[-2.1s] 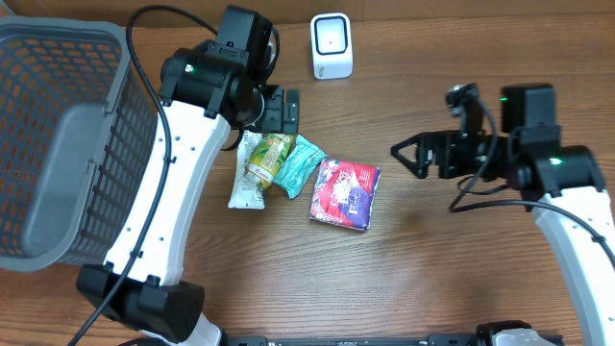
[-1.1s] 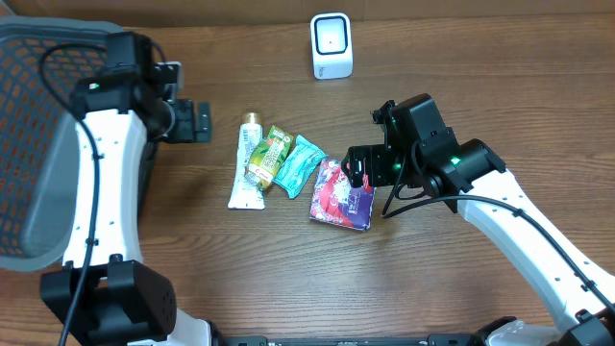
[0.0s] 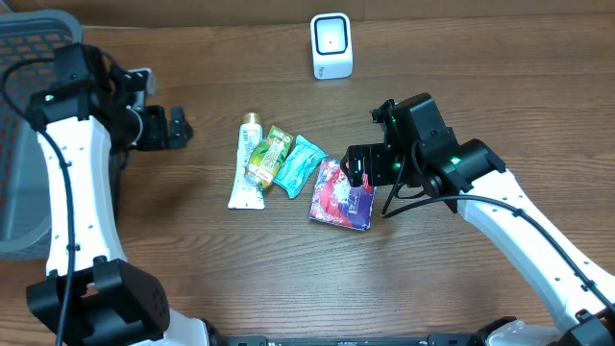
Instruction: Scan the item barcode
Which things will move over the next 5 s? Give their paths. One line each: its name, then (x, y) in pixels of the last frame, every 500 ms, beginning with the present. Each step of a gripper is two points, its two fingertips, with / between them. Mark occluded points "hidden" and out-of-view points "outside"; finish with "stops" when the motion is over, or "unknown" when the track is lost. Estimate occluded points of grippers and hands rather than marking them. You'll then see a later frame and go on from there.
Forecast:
purple and red pack: (345, 194) (345, 194) (345, 194) (347, 194) (353, 193) (359, 192) (334, 176) (333, 173) (363, 187) (368, 185) (374, 182)
robot's left gripper: (143, 143)/(189, 133) (167, 139)/(213, 128) (167, 133)/(213, 122) stops
robot's right gripper: (342, 167)/(385, 162) (332, 176)/(376, 176) (305, 190)/(351, 185) (303, 214)/(337, 203) (332, 210)/(358, 198) (351, 210)/(351, 210) (317, 170)/(317, 170) (351, 192)/(351, 192) (376, 196)/(389, 204) (429, 148)/(455, 159) (378, 149)/(407, 132)

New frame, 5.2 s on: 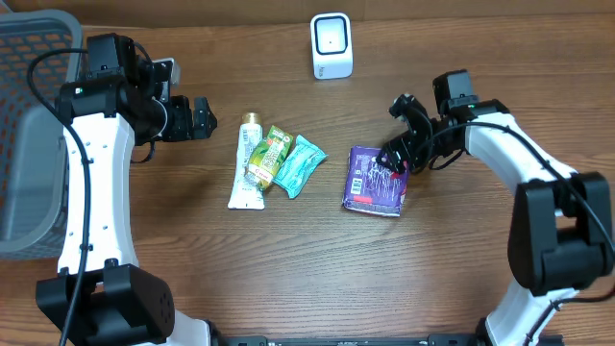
purple and red pack: (376, 182) (368, 181) (361, 178) (361, 178) (360, 180) (366, 164) (374, 144) (384, 119) (395, 90) (387, 40) (367, 10)
robot's right gripper: (378, 164)/(403, 147) (390, 178)/(395, 176) (394, 180)/(394, 180) (376, 178)/(413, 190) (367, 176)/(392, 177) (367, 185)/(370, 185) (386, 166)/(387, 166) (396, 124)/(397, 124) (415, 107)/(416, 106) (402, 16)/(403, 15) (369, 8)/(370, 7)

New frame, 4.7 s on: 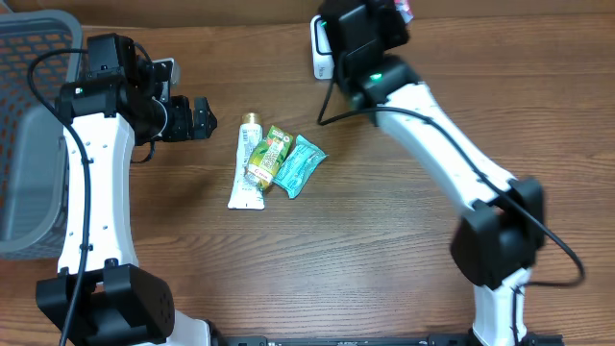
purple and red pack: (379, 13) (359, 8) (355, 6) (357, 7) (353, 11) (342, 20) (386, 50) (481, 98) (498, 141) (503, 150) (504, 150)
robot's right gripper: (385, 9)/(386, 9) (363, 12)/(363, 11) (359, 10)/(360, 9) (364, 12)/(364, 11) (355, 16)/(356, 16) (357, 26)/(357, 26) (440, 54)/(441, 54) (511, 133)/(511, 133) (502, 140)/(520, 172) (442, 88)/(475, 113) (305, 133)/(332, 132)

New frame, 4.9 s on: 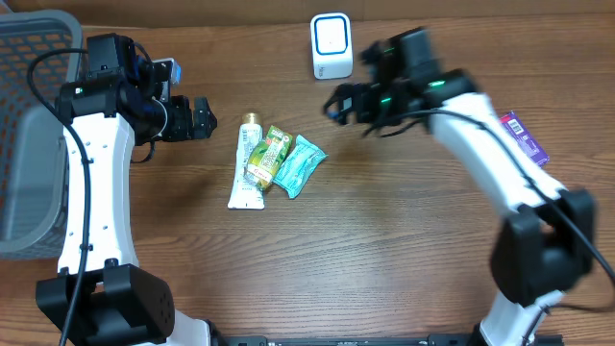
teal packet: (299, 166) (299, 166) (301, 173) (327, 182) (360, 165) (369, 160) (373, 159) (377, 159) (379, 159) (375, 159) (370, 159)
robot's right gripper: (318, 117)/(350, 116) (309, 147)/(323, 147) (311, 169)/(326, 170) (343, 179)/(362, 179) (375, 137)/(411, 134) (333, 136)/(351, 136) (351, 176)/(373, 174) (388, 146)/(416, 144) (404, 141)/(426, 150) (379, 154)/(395, 163) (379, 169)/(379, 170)

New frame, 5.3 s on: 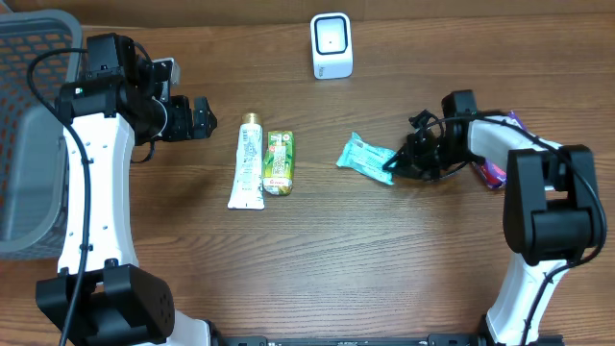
teal packet: (367, 159) (385, 121) (377, 125) (369, 85) (365, 57) (375, 38) (377, 13) (350, 11) (340, 21) (343, 19) (346, 18)
robot's right gripper: (386, 171)/(386, 171) (406, 131)/(406, 131) (399, 136)/(399, 136) (390, 102)/(390, 102) (385, 82)/(385, 82) (397, 72)/(397, 72) outside (358, 19)/(358, 19) (363, 23)/(363, 23) (362, 21)/(362, 21) (357, 22)/(357, 22)

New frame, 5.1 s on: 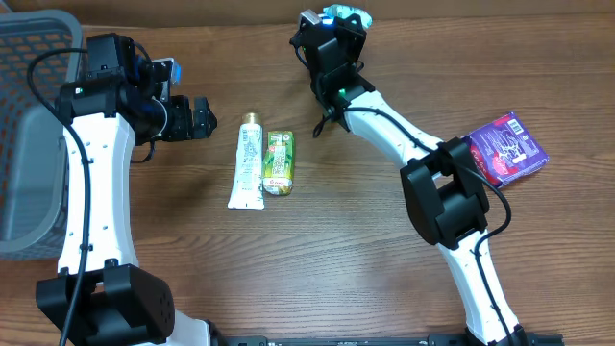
teal packet: (347, 17) hidden (457, 69) (482, 96) stops
green pouch: (279, 163) (279, 163) (279, 163) (279, 163) (279, 163) (279, 163) (279, 163) (286, 165) (291, 169) (295, 175) (300, 180)
robot's right gripper: (357, 23)/(357, 23) (387, 34)/(387, 34) (476, 87)/(476, 87) (492, 103)/(503, 111) (361, 105)/(387, 111) (270, 166)/(304, 158) (264, 181)/(296, 170) (289, 185)/(298, 182) (295, 178)/(297, 177) (309, 188)/(310, 188) (339, 174)/(351, 179)

